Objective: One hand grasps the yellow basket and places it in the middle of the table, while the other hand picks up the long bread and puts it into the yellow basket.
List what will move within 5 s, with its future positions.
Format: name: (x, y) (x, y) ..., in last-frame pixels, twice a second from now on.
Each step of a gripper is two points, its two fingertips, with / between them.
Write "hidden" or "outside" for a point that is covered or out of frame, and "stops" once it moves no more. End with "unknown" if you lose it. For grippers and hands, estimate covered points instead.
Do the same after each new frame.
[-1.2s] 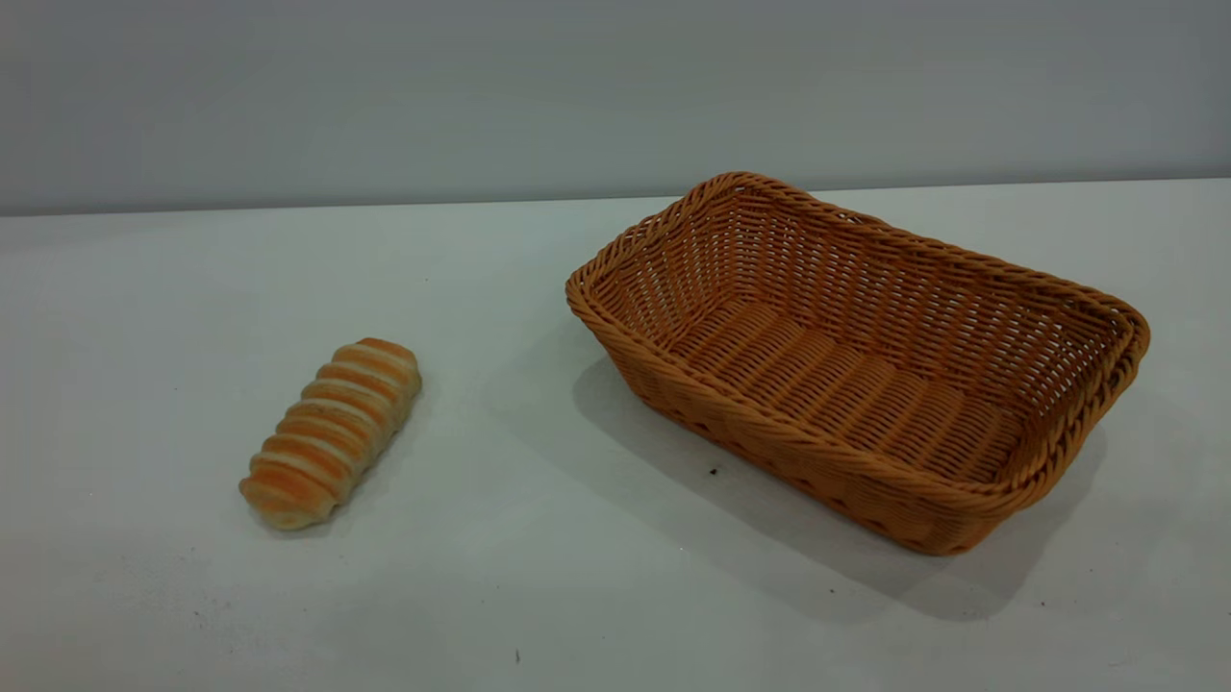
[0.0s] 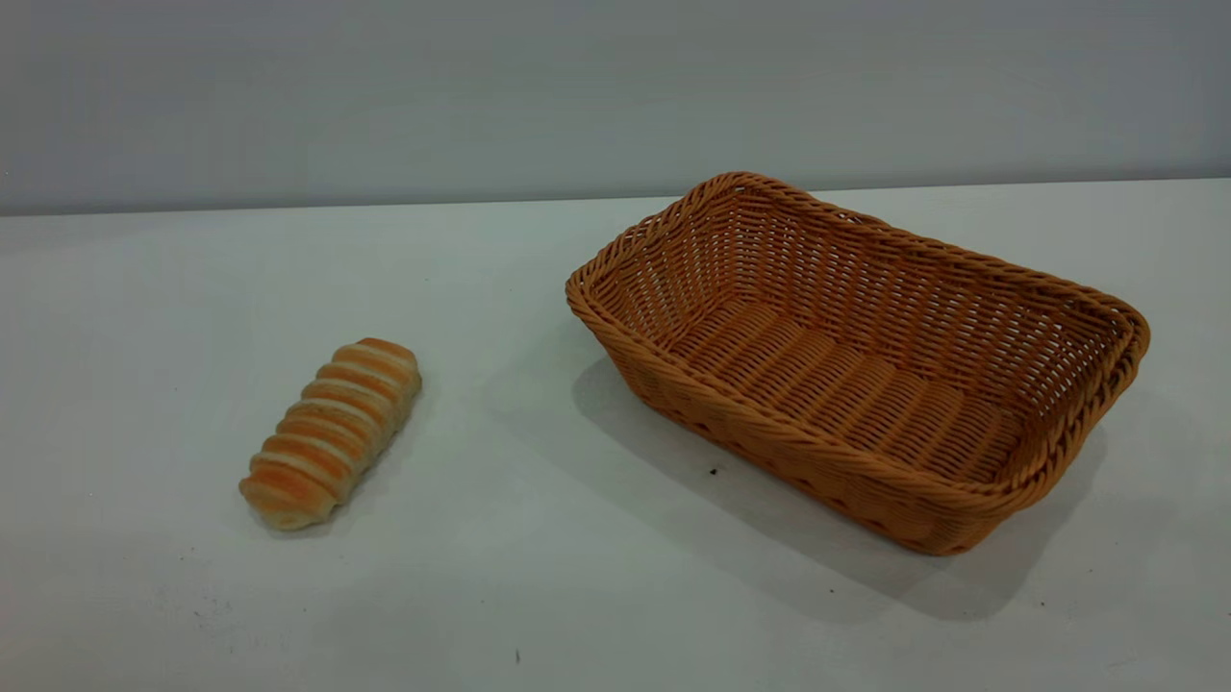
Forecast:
woven wicker basket: (858, 363) (858, 363) (858, 363) (858, 363) (858, 363) (835, 364) (742, 375) (646, 400) (650, 409) stops
robot's left gripper: outside outside outside outside outside outside outside outside outside outside (166, 408)/(237, 412)
robot's right gripper: outside outside outside (1181, 280)/outside (1095, 334)/(1181, 363) (1047, 407)/(1105, 433) (943, 315)/(956, 320) (846, 327)/(885, 338) (1045, 173)/(1121, 187) outside outside

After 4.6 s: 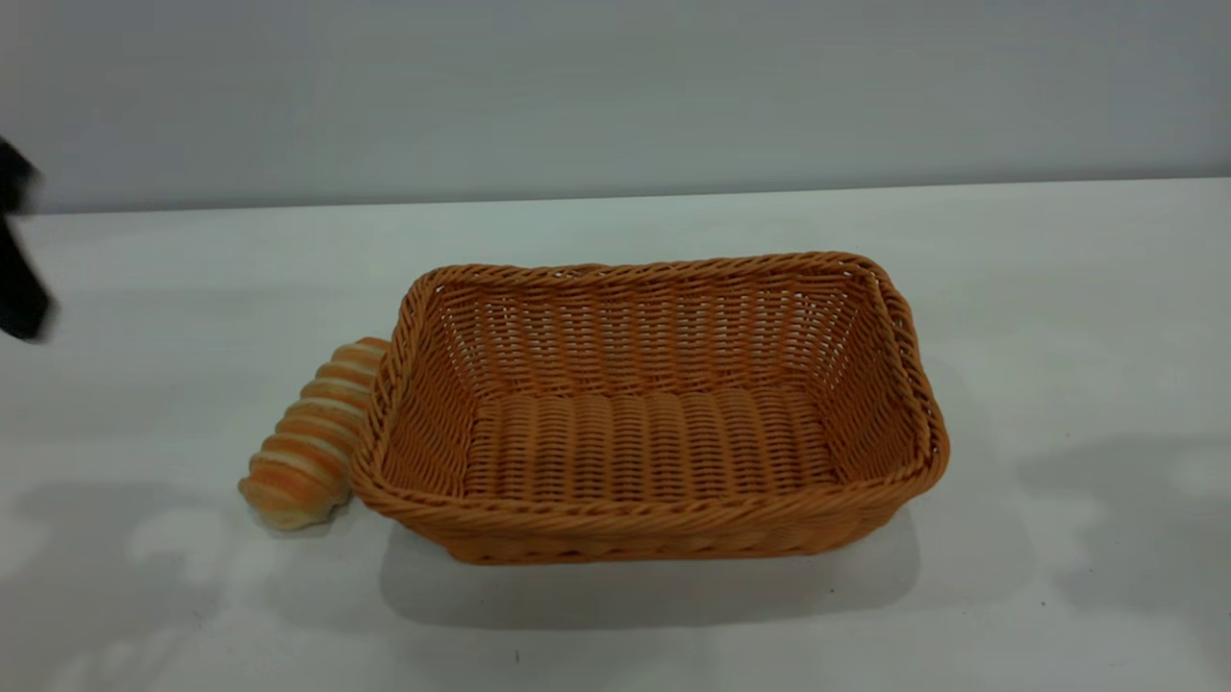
long striped bread: (331, 432) (331, 432) (322, 392) (313, 201) (444, 260) (514, 392) (516, 419) stops
robot's left gripper: outside/(41, 319) (201, 431)/(267, 436) (276, 478)/(290, 479) (185, 164)/(195, 163) (421, 310)/(430, 313) (270, 171)/(356, 179) outside outside outside outside outside

